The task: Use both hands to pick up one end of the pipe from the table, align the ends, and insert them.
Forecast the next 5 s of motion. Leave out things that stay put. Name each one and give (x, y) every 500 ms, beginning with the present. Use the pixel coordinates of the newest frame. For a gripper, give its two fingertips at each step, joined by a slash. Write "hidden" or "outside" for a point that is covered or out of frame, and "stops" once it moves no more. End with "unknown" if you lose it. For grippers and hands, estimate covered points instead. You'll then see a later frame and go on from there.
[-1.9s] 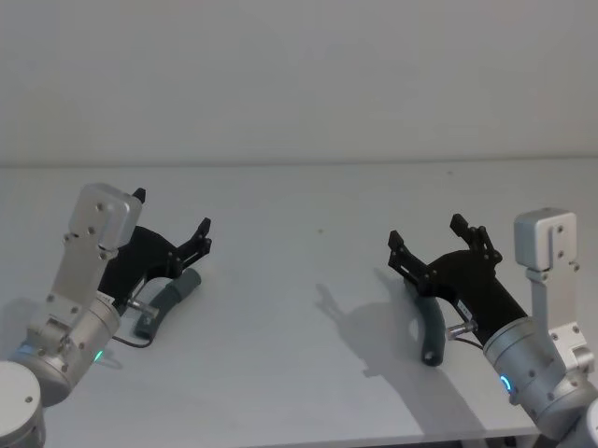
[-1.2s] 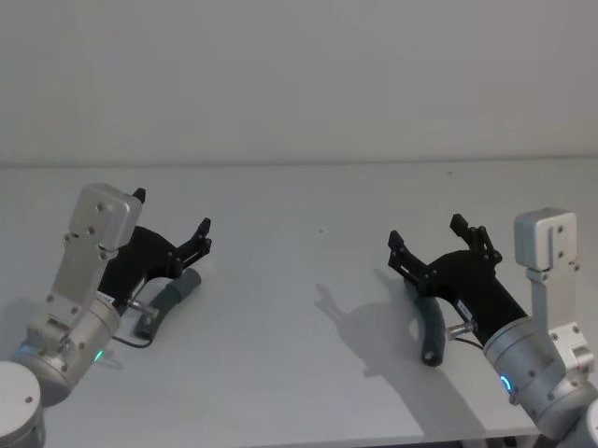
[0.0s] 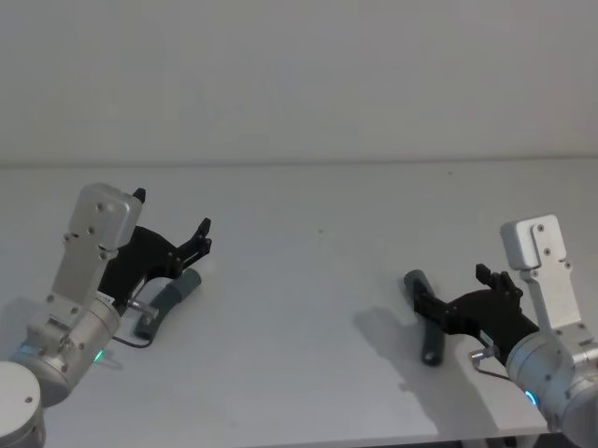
gray pipe with open socket: (429, 315) (429, 315) (429, 315) (429, 315) (429, 315) (433, 314) (439, 303) (444, 284) (446, 264) (435, 243) (413, 232)
robot's right gripper: (418, 285)/(477, 266) (424, 303)/(482, 288) (415, 307)/(472, 293) (409, 310)/(465, 296) (410, 313)/(460, 301) (422, 311)/(447, 305) (430, 311)/(442, 308) (432, 292)/(445, 289) (440, 262)/(452, 258) (424, 240)/(437, 234) (402, 235)/(413, 226)

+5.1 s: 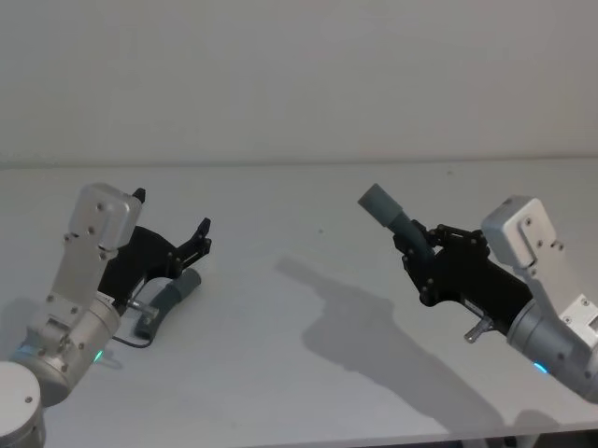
gray pipe with open socket: (409, 231) (395, 238) (397, 248) (401, 251) stops
robot's left gripper: (145, 191)/(206, 221) (147, 189)/(208, 220) (152, 198)/(211, 229) (141, 223)/(198, 254) (132, 238)/(187, 268) (146, 246)/(198, 274) (154, 254)/(203, 281) (154, 258)/(200, 286) (157, 272)/(200, 301) (164, 285)/(197, 309) (167, 288)/(197, 310)
robot's right gripper: (399, 236)/(409, 226) (386, 244)/(394, 233) (388, 254)/(393, 241) (392, 257)/(397, 244) stops

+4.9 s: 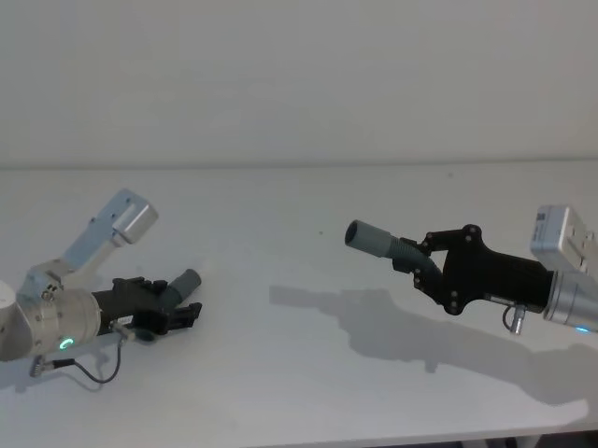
gray pipe with white connector: (173, 296) (173, 296) (174, 297) (176, 298) (189, 295) (209, 277) (222, 241) (212, 238) (210, 249) (212, 262) (218, 269)
gray pipe with open socket: (404, 252) (404, 252) (404, 252) (404, 252) (404, 252) (404, 252) (402, 254) (394, 264) (384, 268) (375, 271) (372, 272)
robot's left gripper: (166, 288)/(197, 310) (169, 291)/(196, 310) (171, 294)/(193, 310) (172, 296)/(191, 309) (182, 293)/(196, 304) (208, 273)/(220, 284) (223, 233)/(234, 247) (214, 230)/(220, 247) (196, 246)/(197, 264) (210, 256)/(210, 273) (232, 269)/(232, 286)
robot's right gripper: (395, 258)/(399, 246) (395, 258)/(399, 246) (395, 258)/(399, 246) (395, 258)/(399, 246) (395, 258)/(399, 246) (395, 258)/(399, 246) (394, 259)/(398, 246) (386, 268)/(389, 255) (370, 275)/(372, 261) (365, 275)/(367, 262) (363, 275)/(366, 262)

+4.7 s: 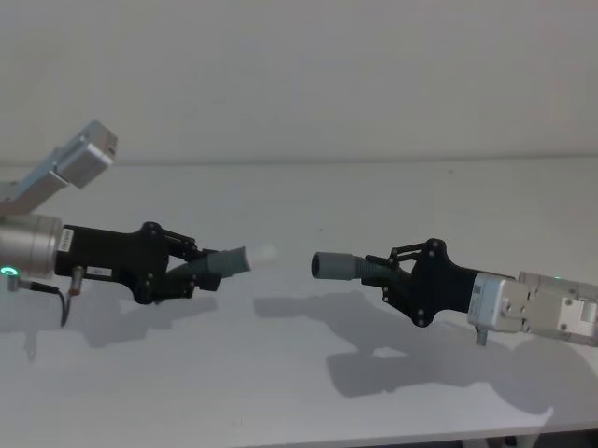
gray pipe with white connector: (213, 267) (221, 271) (228, 275) (232, 274) (236, 269) (242, 267) (247, 266) (248, 262) (245, 259) (242, 263) (246, 264)
robot's left gripper: (220, 261)/(220, 278) (238, 272)/(238, 290) (245, 275)/(245, 292) (239, 269)/(238, 285) (244, 264)/(243, 280) (251, 261)/(250, 277) (255, 261)/(253, 277) (255, 257)/(254, 272) (252, 255)/(251, 270) (247, 258)/(246, 274) (254, 258)/(253, 274)

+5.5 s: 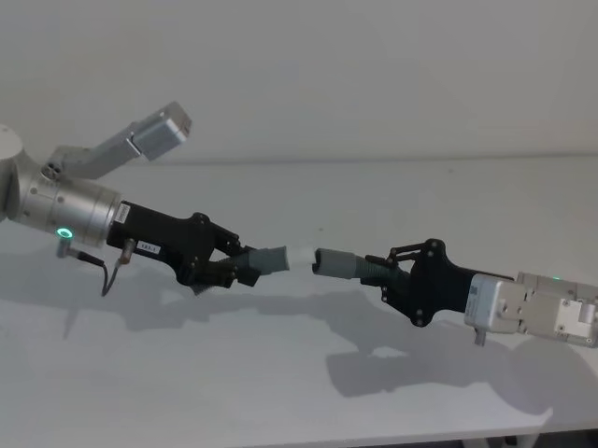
gray pipe with white connector: (251, 265) (257, 273) (263, 281) (255, 286) (249, 289) (250, 281) (244, 280) (234, 283) (227, 292) stops
robot's left gripper: (259, 260)/(258, 275) (264, 269)/(263, 284) (271, 278)/(270, 294) (267, 282)/(266, 297) (256, 288)/(255, 303) (259, 282)/(258, 297) (252, 267)/(251, 282) (242, 278)/(240, 294) (237, 287)/(234, 303) stops
robot's right gripper: (363, 275)/(366, 262) (363, 275)/(366, 262) (363, 275)/(366, 262) (363, 275)/(366, 262) (363, 275)/(366, 262) (363, 275)/(366, 262) (363, 275)/(365, 262) (363, 275)/(366, 262) (363, 274)/(365, 262) (367, 283)/(367, 271) (374, 288)/(373, 276)

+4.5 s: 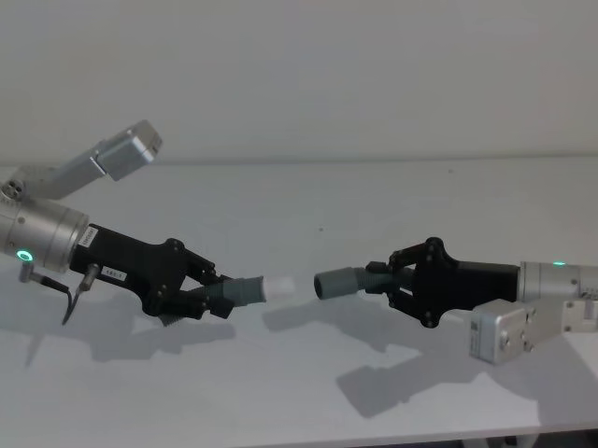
gray pipe with white connector: (225, 295) (225, 295) (225, 295) (226, 294) (230, 292) (243, 287) (254, 279) (263, 271) (273, 262) stops
gray pipe with open socket: (375, 279) (380, 270) (386, 260) (391, 251) (393, 247) stops
robot's left gripper: (235, 290)/(232, 306) (235, 290)/(232, 307) (234, 291)/(231, 307) (234, 290)/(231, 307) (236, 287)/(235, 303) (250, 281)/(249, 296) (266, 278)/(265, 292) (276, 267)/(276, 281) (282, 258)/(282, 271) stops
robot's right gripper: (367, 283)/(367, 271) (374, 288)/(373, 276) (381, 265)/(380, 253) (388, 252)/(387, 241) (390, 249)/(389, 238) stops

